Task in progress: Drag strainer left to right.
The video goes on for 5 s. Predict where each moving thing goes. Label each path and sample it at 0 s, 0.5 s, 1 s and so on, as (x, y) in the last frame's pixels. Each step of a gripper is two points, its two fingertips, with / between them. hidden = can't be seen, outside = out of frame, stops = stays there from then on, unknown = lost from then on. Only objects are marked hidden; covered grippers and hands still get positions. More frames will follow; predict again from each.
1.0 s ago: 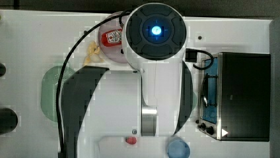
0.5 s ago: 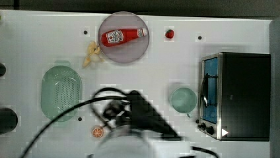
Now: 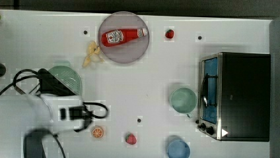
green oval strainer: (61, 93) (61, 93) (63, 93) (65, 94) (71, 94) (79, 94) (94, 92) (119, 94) (135, 93) (150, 93) (151, 94)
gripper: (85, 114)/(63, 95) (66, 120)/(57, 101) (62, 106)/(61, 87) (71, 106)/(70, 88) (84, 108)/(83, 91) (92, 107)/(93, 90) (108, 101)/(110, 84) (130, 103)/(132, 85) (147, 101)/(149, 84) (162, 102)/(164, 85) (161, 103)/(159, 85)

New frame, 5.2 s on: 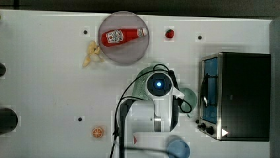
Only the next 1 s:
gripper: (162, 104)/(158, 86) (159, 98)/(146, 76) (168, 128)/(150, 101)

